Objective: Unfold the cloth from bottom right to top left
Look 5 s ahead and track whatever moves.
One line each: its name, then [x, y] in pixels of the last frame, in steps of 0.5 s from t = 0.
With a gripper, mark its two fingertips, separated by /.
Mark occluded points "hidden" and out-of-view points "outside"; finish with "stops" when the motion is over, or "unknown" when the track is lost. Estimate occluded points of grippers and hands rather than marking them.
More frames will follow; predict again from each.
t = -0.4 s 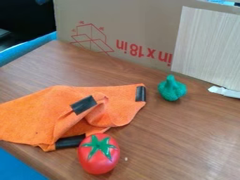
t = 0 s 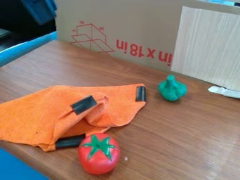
black robot gripper: [47, 21]/[51, 8] [48, 56]/[52, 40] [48, 91]/[52, 71] [54, 109]/[57, 86] [67, 114]/[69, 92] [77, 119]/[78, 98] [79, 118]/[80, 100] [81, 117]/[81, 101] [84, 116]/[83, 105] [83, 118]/[84, 110] [82, 119]/[84, 113]

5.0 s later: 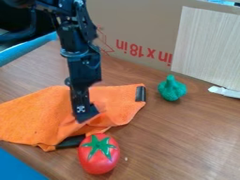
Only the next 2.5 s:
orange cloth: [69, 113] [71, 106] [72, 98] [74, 96] [75, 96] [76, 96]
black robot gripper: [82, 119]/[84, 113] [75, 85]/[76, 80] [67, 52]/[69, 48] [64, 38]/[66, 32] [62, 37]/[66, 29] [61, 36]/[65, 25]

